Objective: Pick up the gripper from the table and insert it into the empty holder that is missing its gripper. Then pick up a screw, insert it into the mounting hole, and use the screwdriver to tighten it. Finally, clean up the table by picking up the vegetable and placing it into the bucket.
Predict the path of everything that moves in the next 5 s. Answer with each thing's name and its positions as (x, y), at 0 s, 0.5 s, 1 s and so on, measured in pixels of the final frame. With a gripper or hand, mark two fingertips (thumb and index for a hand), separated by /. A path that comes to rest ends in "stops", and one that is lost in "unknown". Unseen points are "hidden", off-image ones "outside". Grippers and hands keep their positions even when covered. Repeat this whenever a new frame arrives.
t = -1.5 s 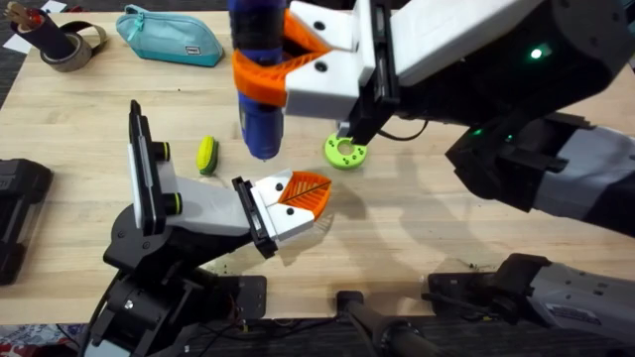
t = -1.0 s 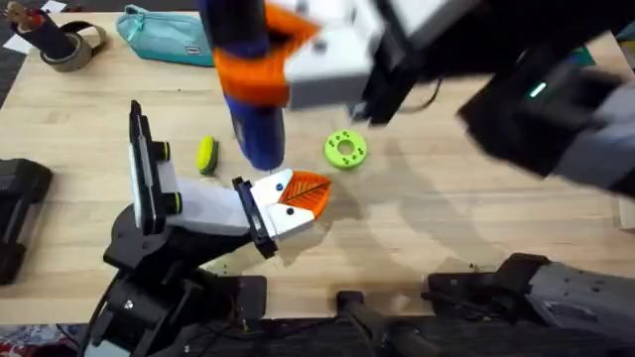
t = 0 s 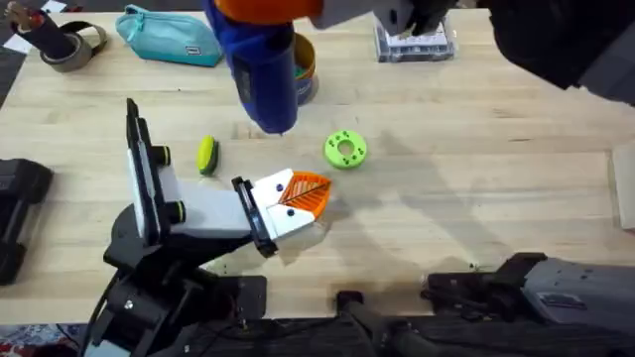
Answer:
blue electric screwdriver: (250, 18) (241, 39) (232, 60) (225, 77) (229, 82) (233, 87) (235, 91) (236, 93) (236, 95) (239, 99) (243, 103)
robot's right gripper: outside (190, 10)/(190, 10) (184, 97)/(184, 97) (206, 102)/(206, 101) (214, 112)/(214, 112) (216, 115)/(216, 115) (217, 117)/(217, 117) (219, 119)/(218, 118) (218, 122)/(218, 121) (219, 123)/(219, 123) (225, 129)/(225, 129)

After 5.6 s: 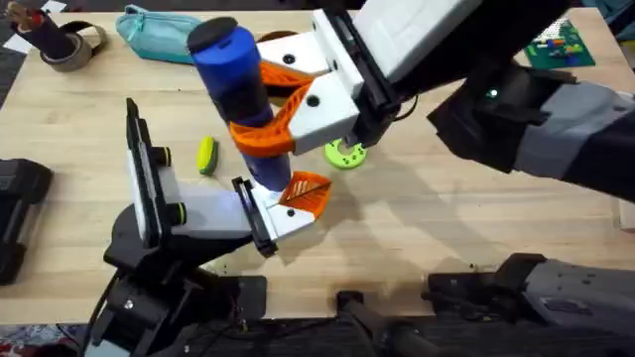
blue electric screwdriver: (240, 98) (227, 104) (230, 100) (235, 93) (243, 30) (248, 13) (246, 16) (247, 17) (250, 18) (326, 15) (380, 59)
human hand: outside outside outside outside outside outside outside outside (314, 56)/(214, 42) (365, 60)/(284, 35) (404, 95)/(346, 65)
robot's right gripper: (222, 122)/(222, 122) (210, 129)/(210, 129) (211, 128)/(211, 127) (217, 120)/(217, 120) (196, 15)/(196, 15) outside outside stops

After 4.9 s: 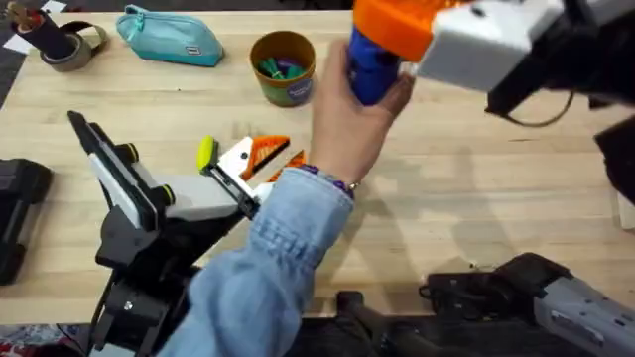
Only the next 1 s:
blue electric screwdriver: (379, 42) (383, 127) (298, 305)
human hand: (409, 76)/(345, 45) (384, 168)/(350, 145) (323, 337)/(278, 323)

